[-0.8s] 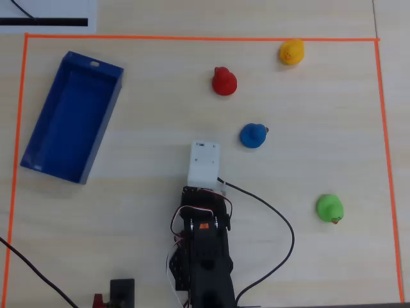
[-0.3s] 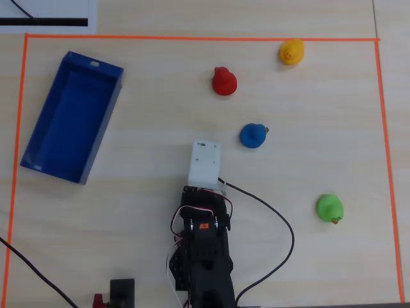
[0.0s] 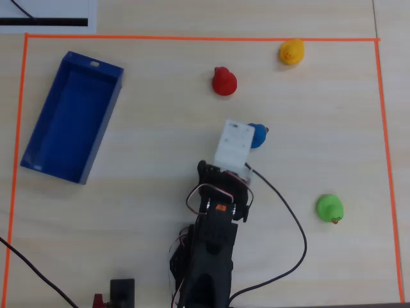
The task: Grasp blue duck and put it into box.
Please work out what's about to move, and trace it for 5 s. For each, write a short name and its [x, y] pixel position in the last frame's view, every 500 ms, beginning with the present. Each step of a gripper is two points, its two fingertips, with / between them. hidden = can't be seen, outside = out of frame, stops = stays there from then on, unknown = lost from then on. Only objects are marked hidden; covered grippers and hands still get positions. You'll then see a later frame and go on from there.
blue rubber duck: [254, 135] [254, 135] [254, 135] [254, 135] [220, 132] [186, 129] [166, 128] hidden [63, 157] stops
gripper: [224, 171]/[206, 164] [298, 132]/[274, 112] [278, 133]/[253, 116] [272, 134]/[249, 116] [265, 136]/[259, 131] [252, 126]/[250, 123] [128, 130]/[124, 128] [78, 131]/[74, 129] [82, 129]/[56, 121] [176, 138]/[176, 138] [196, 180]/[196, 180]

